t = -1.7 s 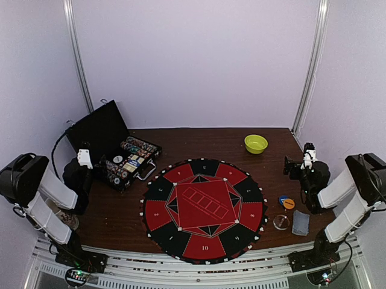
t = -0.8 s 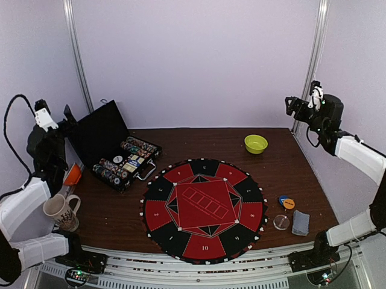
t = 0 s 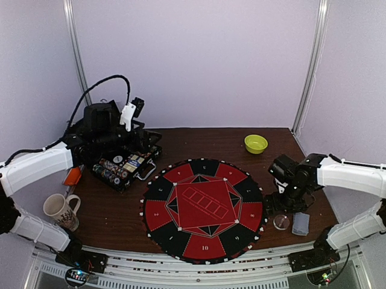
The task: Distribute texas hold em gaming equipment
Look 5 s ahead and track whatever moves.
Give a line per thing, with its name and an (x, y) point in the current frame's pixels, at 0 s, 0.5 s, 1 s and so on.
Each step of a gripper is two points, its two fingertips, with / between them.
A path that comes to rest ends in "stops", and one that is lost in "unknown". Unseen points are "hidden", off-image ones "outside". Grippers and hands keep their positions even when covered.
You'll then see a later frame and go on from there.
clear round dealer button: (281, 222) (281, 222) (281, 222) (281, 222) (281, 220) (267, 199) (236, 164) (216, 165) (207, 165) stops
left gripper: (162, 135)/(148, 151) (164, 136)/(151, 153) (167, 137)/(154, 155) (169, 138)/(156, 157) (169, 138)/(155, 157) (169, 138)/(155, 157) (166, 137)/(155, 157) stops
right gripper: (267, 210)/(297, 211) (269, 214)/(295, 215) (272, 218)/(293, 219) (273, 222)/(291, 222) (274, 220)/(289, 220) (260, 199)/(275, 199) (229, 164)/(242, 164) (209, 165)/(223, 165) (200, 165)/(215, 165) (205, 161)/(223, 161) (225, 152)/(248, 150)

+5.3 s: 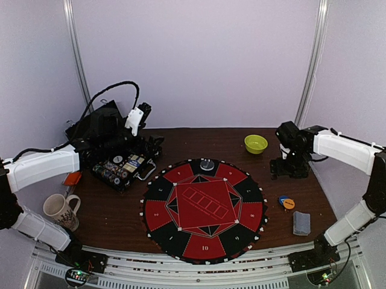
orange big blind button: (289, 204) (289, 204) (288, 206) (285, 213) (283, 217) stops
right gripper: (273, 178)/(298, 177) (279, 193)/(299, 193) (283, 200)/(300, 201) (283, 198)/(300, 199) (281, 199)/(298, 201) (275, 212)/(293, 214) (276, 216)/(292, 217) (276, 216)/(290, 217) (276, 202)/(294, 203) stops

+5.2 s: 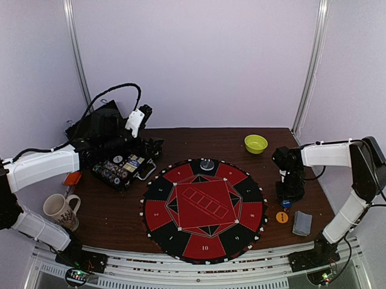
blue small blind button: (286, 203) (283, 189) (272, 187) (266, 192) (261, 197) (258, 199) (257, 195) (256, 191) stops
right gripper: (280, 202)/(292, 202) (277, 189)/(289, 189) (266, 187)/(278, 186) (260, 192)/(272, 190) (255, 197)/(267, 195) (251, 198)/(265, 196) (250, 192)/(266, 189) (253, 193)/(271, 190) (272, 215)/(290, 214) (275, 218)/(290, 217) (275, 218)/(288, 216)

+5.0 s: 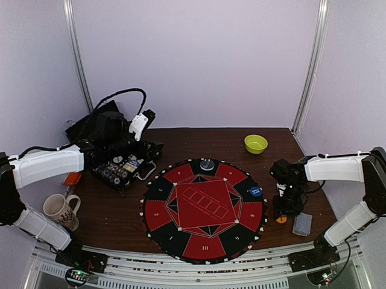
left gripper: (163, 144)/(153, 161) (166, 147)/(152, 165) (174, 159)/(162, 181) (180, 169)/(179, 197) (178, 167)/(178, 195) (177, 165)/(178, 193) (176, 165)/(177, 193) (176, 164)/(177, 192) stops

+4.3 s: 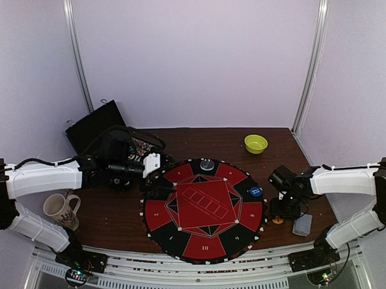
orange big blind button: (278, 219) (278, 219) (278, 219) (276, 220) (262, 226) (240, 232) hidden (207, 252) stops
left gripper: (175, 162)/(176, 191) (175, 161)/(175, 191) (174, 161)/(175, 190) (174, 161)/(175, 190) (174, 161)/(175, 190) (174, 160)/(173, 190) (173, 157)/(165, 189) (171, 156)/(155, 191) (166, 153)/(150, 185) (155, 147)/(143, 169) (129, 142)/(122, 157)
right gripper: (271, 218)/(285, 218) (272, 218)/(285, 218) (272, 218)/(285, 218) (270, 219)/(283, 220) (256, 224)/(269, 226) (225, 236)/(238, 239) (195, 253)/(209, 263) (240, 200)/(261, 198) (276, 186)/(299, 186) (275, 179)/(297, 176) (272, 172)/(292, 169)

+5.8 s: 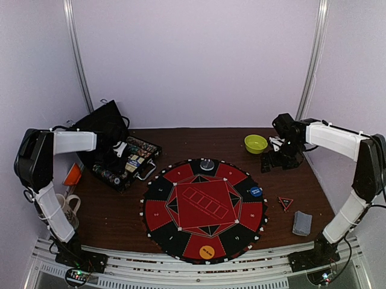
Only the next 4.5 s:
left gripper: (123, 169)/(114, 169) (125, 172)/(115, 170) (125, 173)/(114, 169) (125, 174)/(113, 169) (124, 173)/(113, 168) (124, 173)/(112, 167) (122, 173)/(113, 168) (120, 173)/(112, 169) (118, 170)/(110, 166) (130, 155)/(122, 154)
right gripper: (264, 172)/(285, 169) (264, 173)/(284, 169) (264, 175)/(284, 171) (264, 177)/(285, 173) (265, 179)/(285, 175) (265, 180)/(285, 177) (265, 182)/(286, 177) (265, 182)/(286, 178) (265, 182)/(286, 177) (263, 174)/(283, 169)

